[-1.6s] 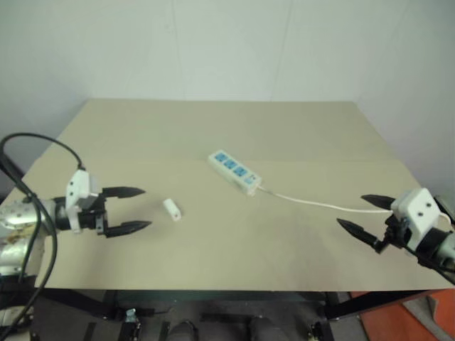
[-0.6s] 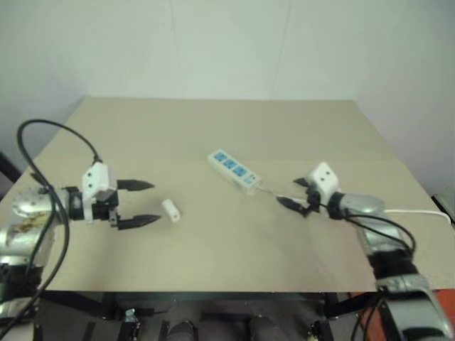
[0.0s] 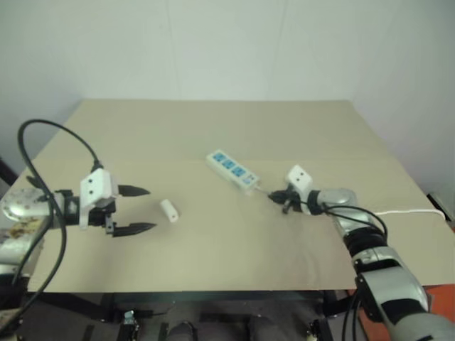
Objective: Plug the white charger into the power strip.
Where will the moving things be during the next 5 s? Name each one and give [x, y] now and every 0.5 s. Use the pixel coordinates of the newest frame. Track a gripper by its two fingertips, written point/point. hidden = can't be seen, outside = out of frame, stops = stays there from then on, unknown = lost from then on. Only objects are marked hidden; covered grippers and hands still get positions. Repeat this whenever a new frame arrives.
white power strip with blue sockets: [234, 172] [244, 185] [252, 195] [252, 195] [252, 196] [250, 196] stops
left gripper: [151, 193]/[157, 224] [155, 187]/[160, 219] [159, 183]/[162, 215] [158, 185]/[160, 217] [156, 188]/[159, 220] [160, 186]/[160, 219] [183, 183]/[165, 215] [195, 206]/[164, 223] [195, 215]/[161, 224] stops
right gripper: [269, 194]/[267, 196] [278, 203]/[270, 211] [284, 208]/[269, 220] [279, 198]/[258, 212] [273, 202]/[251, 214] stops

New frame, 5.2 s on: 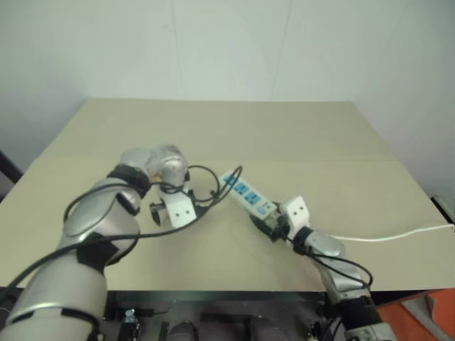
white power strip with blue sockets: [247, 197] [247, 197] [236, 205] [208, 217] [201, 220] [201, 221] [202, 221] [203, 222] [204, 223] stops
white charger: hidden hidden [228, 175] [215, 202] [212, 209] [214, 211] [216, 213] [215, 216] [214, 218] [213, 220] [212, 222]
left gripper: [195, 218]/[160, 227] [197, 208]/[177, 216] [226, 182]/[218, 193] [226, 193]/[223, 203] [222, 199]/[220, 209] [224, 201]/[222, 210] [226, 203]/[224, 211] [225, 206]/[223, 215] [223, 210]/[221, 221] [219, 211]/[217, 228] [212, 212]/[209, 239]
right gripper: [271, 202]/[250, 215] [270, 202]/[250, 215] [262, 204]/[246, 223] [235, 207]/[227, 232] [229, 208]/[223, 234] [229, 208]/[223, 235] [229, 209]/[223, 235] [230, 210]/[223, 236] [231, 212]/[223, 237] [230, 213]/[223, 238] [228, 215]/[222, 240]

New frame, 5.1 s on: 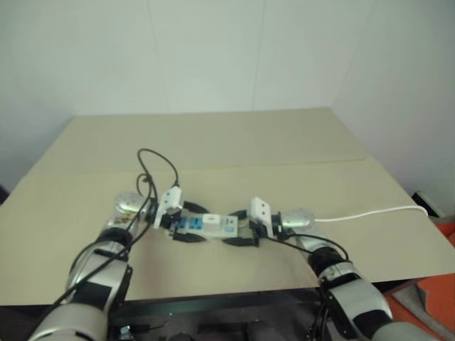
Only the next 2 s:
white power strip with blue sockets: [202, 226] [206, 224] [210, 223] stops
white charger: [212, 222] [217, 219] [221, 218] stops
left gripper: [210, 212]/[207, 239] [167, 203]/[167, 233] [145, 204]/[148, 236] [140, 202]/[145, 235] [144, 200]/[148, 233]
right gripper: [228, 215]/[221, 240] [261, 211]/[260, 241] [299, 217]/[296, 249] [320, 222]/[313, 254] [323, 222]/[316, 253]

